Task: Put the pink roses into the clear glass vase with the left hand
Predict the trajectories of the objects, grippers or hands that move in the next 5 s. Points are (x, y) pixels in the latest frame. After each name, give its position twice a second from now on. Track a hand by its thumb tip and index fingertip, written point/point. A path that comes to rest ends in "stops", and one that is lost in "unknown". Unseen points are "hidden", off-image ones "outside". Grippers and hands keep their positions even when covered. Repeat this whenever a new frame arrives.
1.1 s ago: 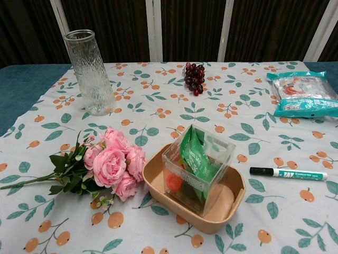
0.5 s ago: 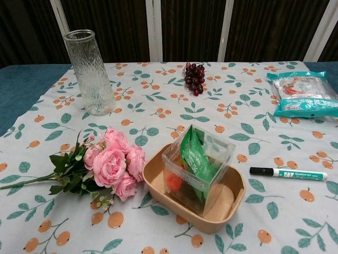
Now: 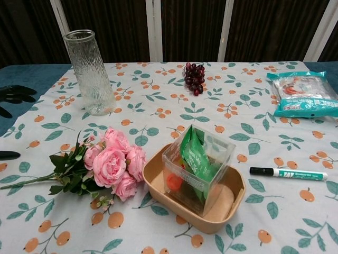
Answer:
pink rose bouquet: (95, 167) (95, 167) (96, 168) (96, 171) (96, 142) (94, 78) (79, 8) (85, 6) (93, 7) (87, 8) (81, 10)
left robot hand: (20, 155)/(36, 93) (87, 181)/(98, 120) (106, 190)/(120, 131) (105, 188)/(115, 145) (102, 156)/(110, 122) (100, 113)/(108, 80) outside outside outside outside outside

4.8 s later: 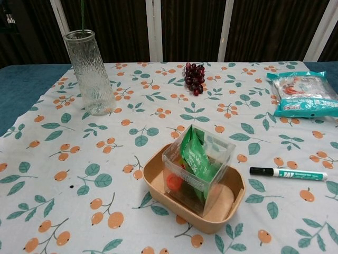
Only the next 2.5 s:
pink rose bouquet: (83, 10) (78, 11) (72, 13) (67, 18) (60, 20) (58, 21)

